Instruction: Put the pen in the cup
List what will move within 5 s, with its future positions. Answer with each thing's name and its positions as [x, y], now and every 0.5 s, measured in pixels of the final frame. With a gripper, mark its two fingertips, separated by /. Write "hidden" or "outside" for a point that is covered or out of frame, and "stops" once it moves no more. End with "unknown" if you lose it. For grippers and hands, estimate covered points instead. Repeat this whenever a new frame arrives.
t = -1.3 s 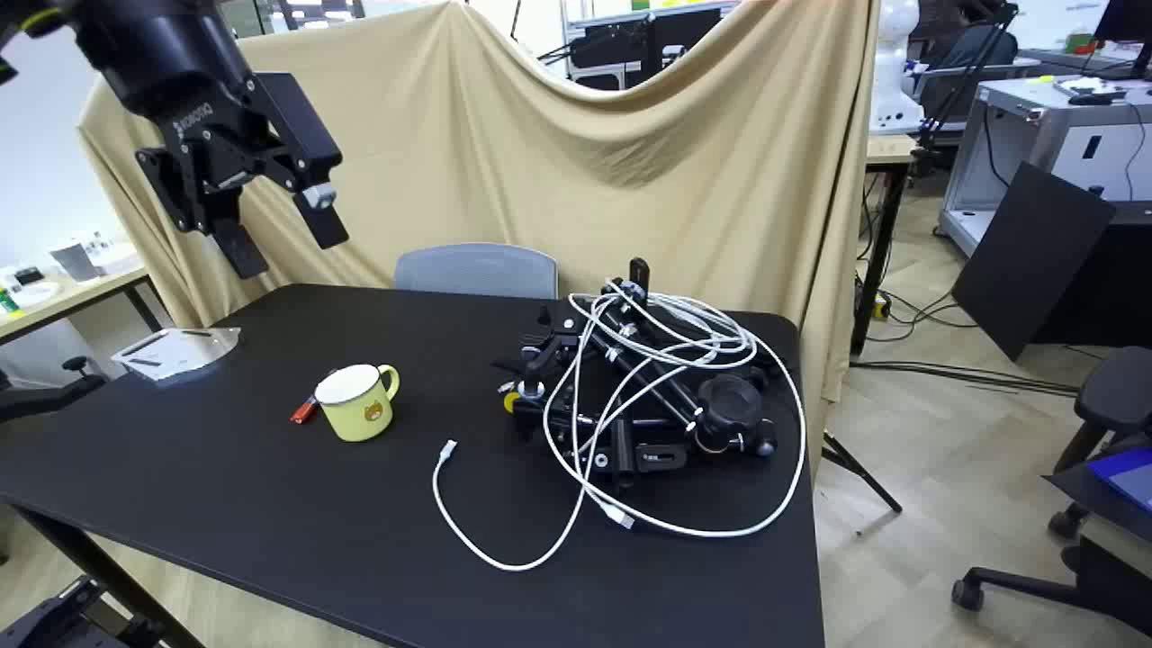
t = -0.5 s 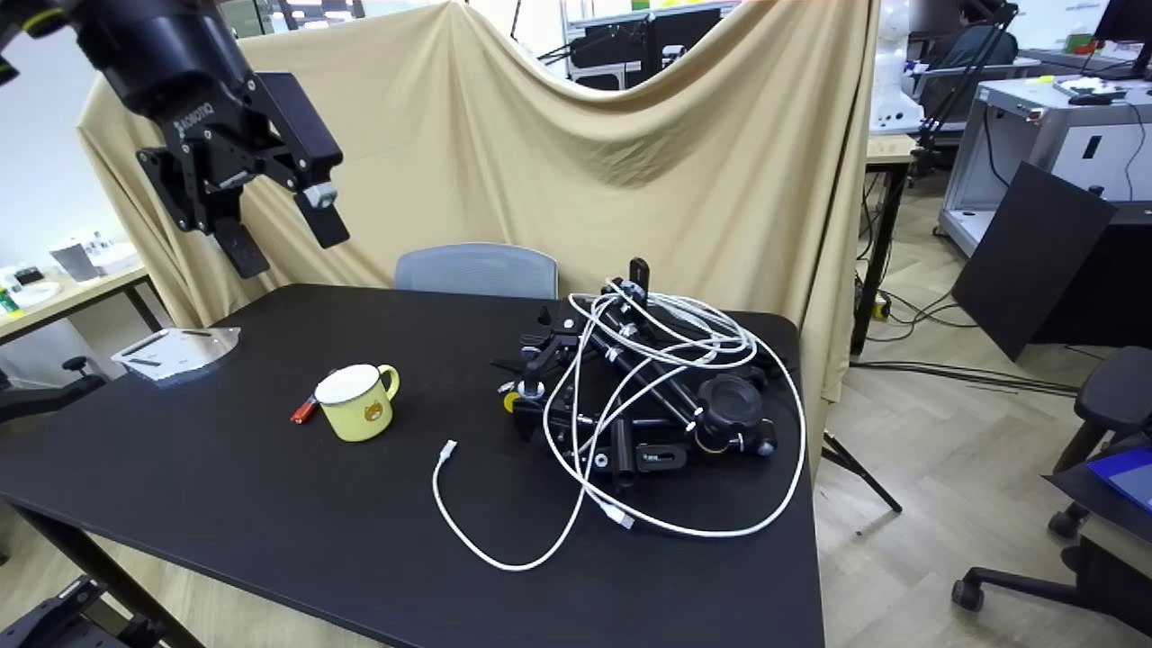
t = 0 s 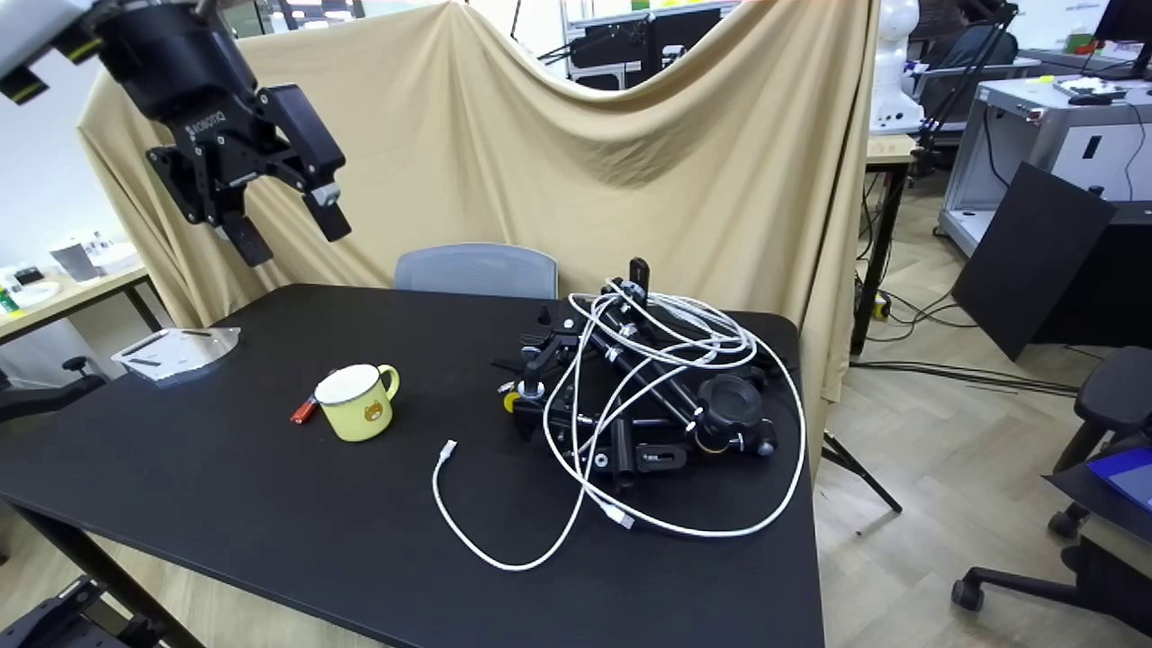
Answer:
black two-finger gripper: [259, 261]/[338, 236] [242, 275]/[315, 258] [225, 289]/[292, 280] [208, 305]/[269, 303] [194, 342]/[257, 334] [196, 355]/[257, 347] [215, 373]/[276, 358] [232, 375]/[291, 357] [243, 372]/[300, 360] [256, 371]/[310, 362] [281, 376]/[334, 367]

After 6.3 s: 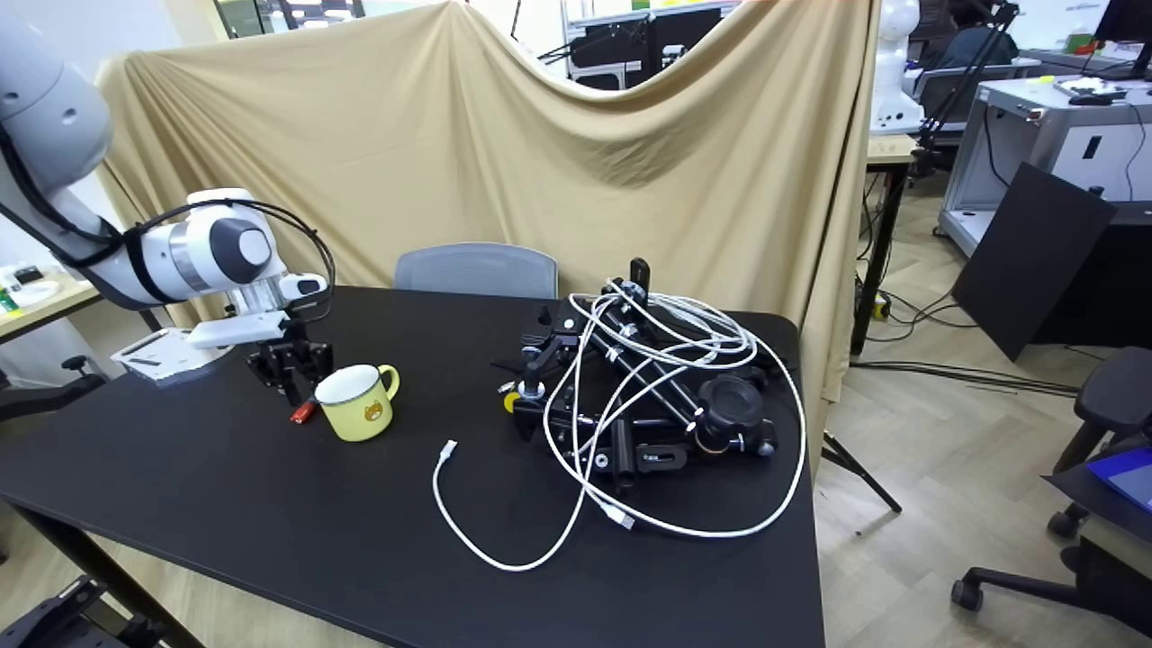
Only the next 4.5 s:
red-capped marker pen: [315, 396] [314, 395] [293, 376] [263, 348] [267, 342] [290, 359] [302, 374] [315, 382] [327, 380] [344, 396]
black two-finger gripper: [295, 403]/[319, 396] [300, 398]/[312, 397] [286, 380]/[297, 380] [255, 348]/[267, 351] [260, 340]/[271, 346] [283, 356]/[295, 363] [293, 369]/[306, 377] [307, 376]/[320, 385] [318, 374]/[331, 383] [314, 367]/[340, 383]

